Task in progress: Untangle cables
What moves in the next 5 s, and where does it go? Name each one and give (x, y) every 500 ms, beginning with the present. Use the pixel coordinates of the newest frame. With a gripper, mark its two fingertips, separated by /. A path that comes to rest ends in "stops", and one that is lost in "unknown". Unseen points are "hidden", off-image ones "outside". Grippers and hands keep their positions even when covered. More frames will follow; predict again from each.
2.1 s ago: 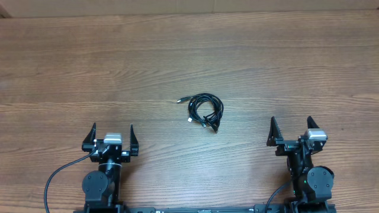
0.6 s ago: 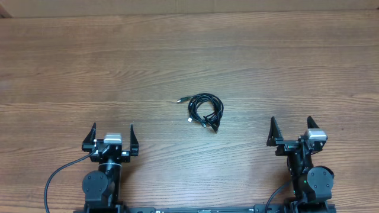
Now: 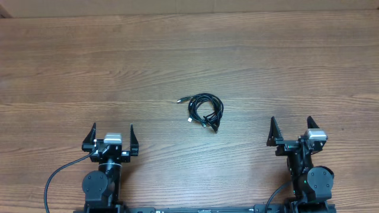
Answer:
robot's left gripper: (97, 124)/(130, 126) (97, 124)/(130, 126) (97, 124)/(130, 126) (97, 124)/(130, 126) (97, 124)/(130, 126) (98, 124)/(131, 125) (113, 123)/(145, 130) (166, 92)/(177, 98) (174, 98)/(182, 99) (156, 92)/(180, 89) (173, 97)/(199, 94)
robot's right gripper: (275, 118)/(307, 117) (267, 120)/(297, 116) (252, 129)/(279, 117) (240, 116)/(265, 108) (201, 122)/(224, 116) (200, 119)/(223, 113) (200, 119)/(223, 113) (216, 100)/(242, 98) (230, 90)/(254, 92) (229, 88)/(253, 90) (237, 87)/(264, 90)

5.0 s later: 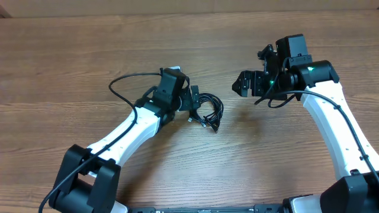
black cable bundle: (205, 110) (205, 110) (208, 109) (212, 102) (210, 86) (209, 71) (205, 66) (203, 66) (202, 67) (202, 70) (228, 67)
robot's left gripper: (171, 97)/(198, 94) (200, 113)/(216, 112) (201, 120)/(218, 118) (215, 114)/(215, 114) (215, 78)/(215, 78) (202, 70)/(202, 70) (198, 69)/(198, 69) (197, 71)/(197, 71) (196, 72)/(196, 72) (195, 73)/(195, 73) (131, 82)/(131, 82)
robot's right gripper: (236, 87)/(262, 91) (271, 77)/(297, 90) (275, 78)/(300, 91) (275, 78)/(300, 91) (246, 83)/(261, 83) (246, 74)/(246, 61) (219, 75)/(226, 61) (225, 52)/(240, 66) (233, 42)/(233, 66) (212, 59)/(213, 59) (291, 52)/(291, 52)

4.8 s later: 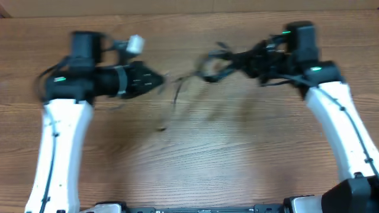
black cable bundle: (208, 70) (256, 64) (238, 60) (235, 61) (234, 62) (233, 63) (229, 63) (225, 66) (240, 68) (241, 71) (239, 75)
robot's left gripper: (159, 79)/(159, 79) (139, 82)/(139, 82) (187, 69)/(197, 75) (216, 82)/(227, 95) (225, 59)/(237, 74) (233, 69)/(236, 74) (218, 71)/(218, 71) (187, 81)/(187, 81) (146, 101)/(147, 101) (153, 83)/(157, 84) (196, 73)/(213, 83)
robot's right gripper: (240, 59)/(240, 59) (271, 54)/(271, 54) (250, 48)/(250, 48) (247, 49)/(247, 49) (246, 52)/(246, 52) (246, 53)/(246, 53) (244, 55)/(244, 55) (244, 55)/(244, 55) (256, 52)/(256, 52) (254, 54)/(254, 54) (251, 58)/(251, 59)

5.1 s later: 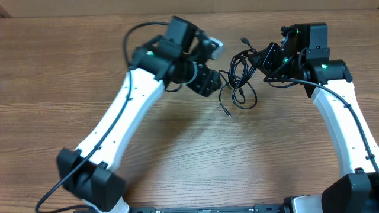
black cable bundle: (239, 76) (234, 75) (232, 76) (227, 74) (229, 72) (245, 84) (242, 90) (235, 90) (231, 90) stops
robot's left gripper: (206, 75)/(222, 85) (225, 79)/(239, 92) (232, 82)/(232, 82) (206, 78)/(207, 78) (179, 100)/(179, 100) (181, 90)/(181, 90) (212, 73)/(229, 85) (216, 76)/(231, 85) (156, 44)/(182, 46) (146, 51)/(171, 51) (144, 57)/(168, 57)
robot's right gripper: (251, 59)/(251, 59) (241, 54)/(241, 54) (238, 55)/(238, 56) (238, 57)/(238, 57) (248, 60)/(248, 60) (252, 59)/(252, 59) (248, 56)/(255, 61) (243, 53)/(266, 66) (231, 68)/(250, 83) (225, 84)/(242, 101) (228, 92)/(236, 99)

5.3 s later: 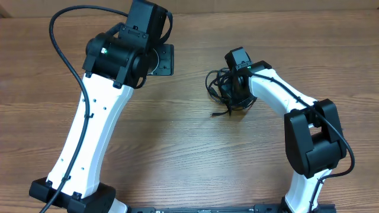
black cable bundle: (231, 90) (231, 90) (231, 90) (228, 89) (230, 74) (234, 85) (237, 111) (239, 99) (242, 92) stops
robot's left gripper: (145, 60)/(168, 61) (144, 63)/(167, 64) (144, 66)/(168, 67) (144, 69)/(167, 70) (145, 65)/(169, 67) (193, 64)/(210, 78) (227, 81)/(235, 101) (224, 82)/(232, 102) (223, 73)/(233, 92) (230, 80)/(244, 94) (259, 97)/(271, 104)
robot's right gripper: (231, 95)/(235, 99) (225, 88)/(243, 107) (232, 86)/(243, 110) (237, 96)/(238, 98) (232, 55)/(232, 55) (254, 36)/(254, 36) (280, 39)/(281, 39) (293, 40)/(293, 40) (293, 44)/(297, 45) (292, 49)/(296, 50) (284, 52)/(287, 53)

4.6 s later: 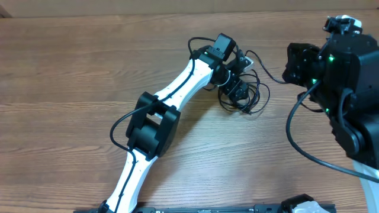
black cable bundle: (243, 91) (243, 91) (244, 91) (242, 85) (220, 61) (209, 54) (204, 52) (202, 52) (216, 58) (240, 69) (285, 99)
robot's left gripper: (235, 84)/(249, 97) (258, 97)/(271, 104) (269, 106)/(270, 107) (253, 69)/(253, 69) (230, 37)/(230, 37) (218, 16)/(219, 16) (205, 12)/(205, 11) (205, 13)/(205, 13) (193, 16)/(193, 16) (106, 37)/(106, 37) (83, 47)/(83, 47)
robot's right gripper: (291, 48)/(295, 50) (283, 52)/(287, 54) (284, 55)/(287, 57) (281, 56)/(286, 57) (232, 48)/(253, 53) (215, 53)/(231, 53) (213, 42)/(230, 41) (206, 41)/(221, 42) (233, 47)/(233, 47) (315, 47)/(315, 47) (362, 42)/(362, 42)

